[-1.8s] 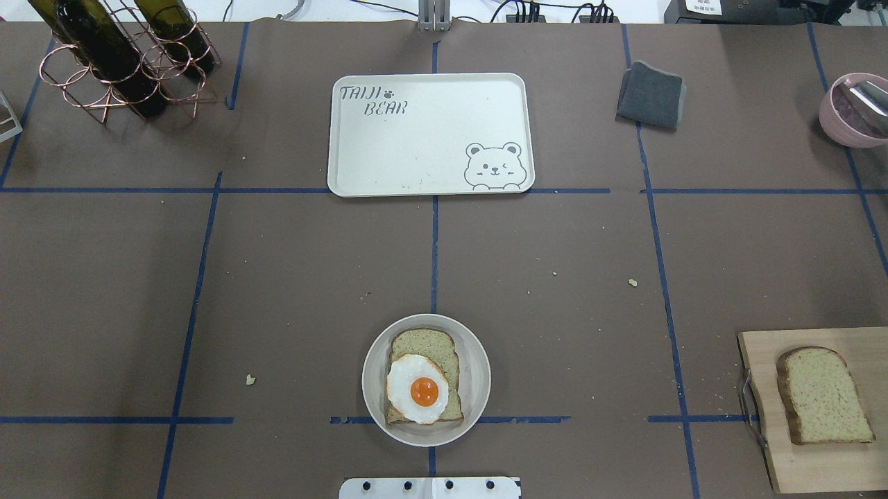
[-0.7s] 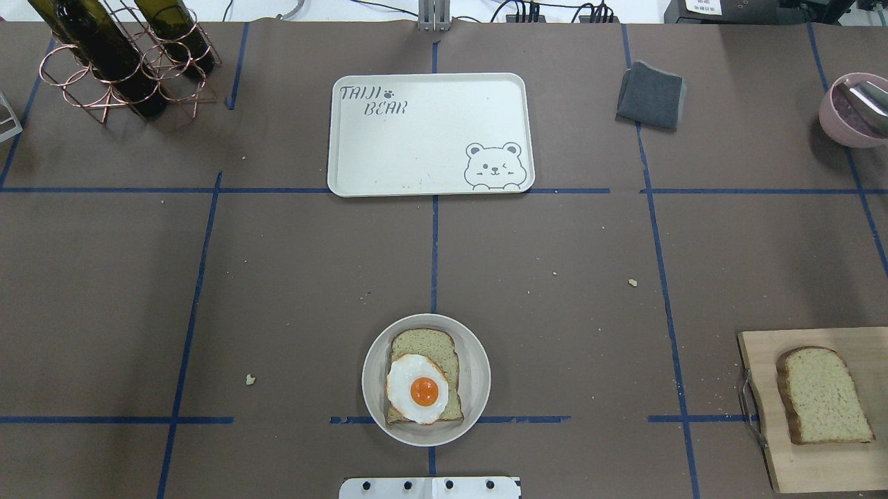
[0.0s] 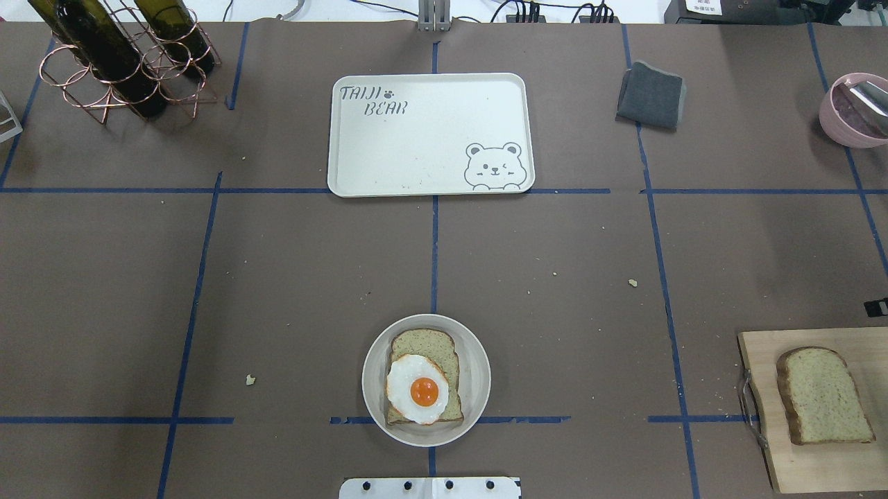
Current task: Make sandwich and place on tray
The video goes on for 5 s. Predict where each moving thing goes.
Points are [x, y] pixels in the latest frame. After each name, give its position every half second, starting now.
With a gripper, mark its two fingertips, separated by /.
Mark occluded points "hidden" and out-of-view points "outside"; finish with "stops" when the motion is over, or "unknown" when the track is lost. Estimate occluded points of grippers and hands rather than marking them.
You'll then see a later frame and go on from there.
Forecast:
loose bread slice: [823, 396] [823, 396] [823, 396] [823, 396] [823, 396] [819, 396] [774, 390] [683, 359] [523, 362] [427, 376] [425, 377]
robot's right gripper: [862, 324]/outside [840, 354]/[873, 349] [840, 377]/[867, 372] [837, 387]/[860, 382] [838, 387]/[852, 384] [837, 384]/[842, 383] [803, 378]/[806, 377] [675, 335]/[677, 335] [502, 346]/[505, 346] [447, 373]/[451, 373] [449, 362]/[459, 363]

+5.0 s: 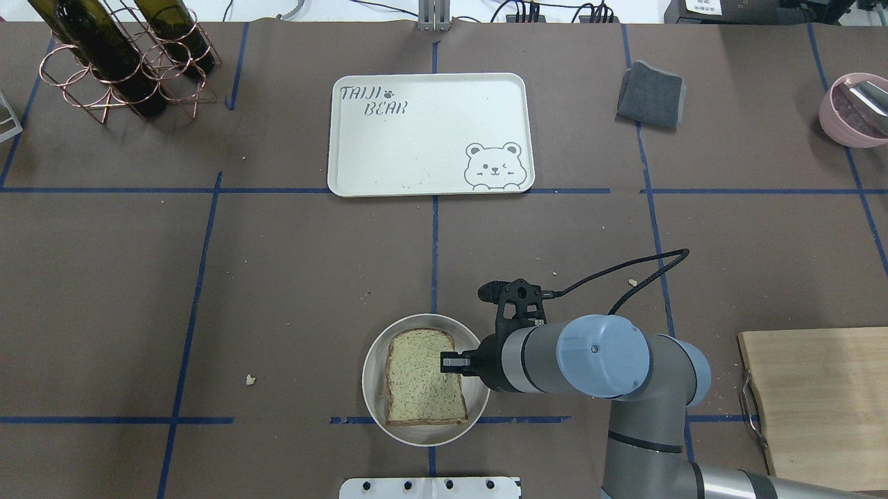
robot's left gripper: outside outside outside outside outside outside/[29, 153] [185, 238]/[233, 243] [304, 318]/[339, 311] [346, 357]/[375, 351] [351, 368]/[374, 364] [365, 377]/[369, 377]
robot's right gripper: [449, 365]/[457, 365] [467, 317]/[505, 322] [547, 255]/[605, 256] [725, 226]/[779, 212] outside outside outside outside outside stops

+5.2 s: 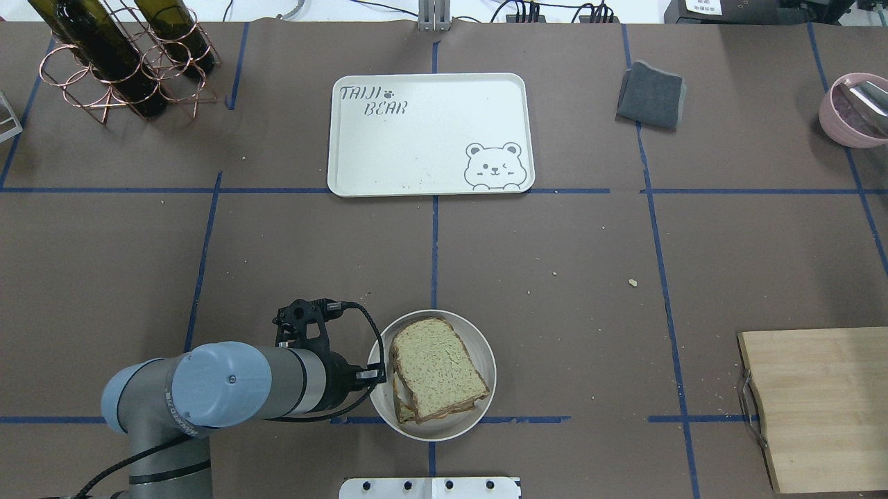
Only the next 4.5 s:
loose bread slice: [438, 369] [430, 290] [426, 185] [431, 144] [439, 128] [447, 111] stops
round white plate: [431, 376] [424, 300] [418, 198] [421, 158] [427, 141] [434, 124] stops
bread slice with fried egg: [430, 374] [423, 300] [418, 200] [422, 161] [429, 143] [436, 126] stops
robot's left gripper: [370, 375]/[372, 374] [360, 285]/[362, 284] [359, 152]/[361, 151] [372, 110]/[374, 109] [369, 121]/[391, 117] [290, 125]/[338, 122] [93, 123]/[146, 140] outside outside outside

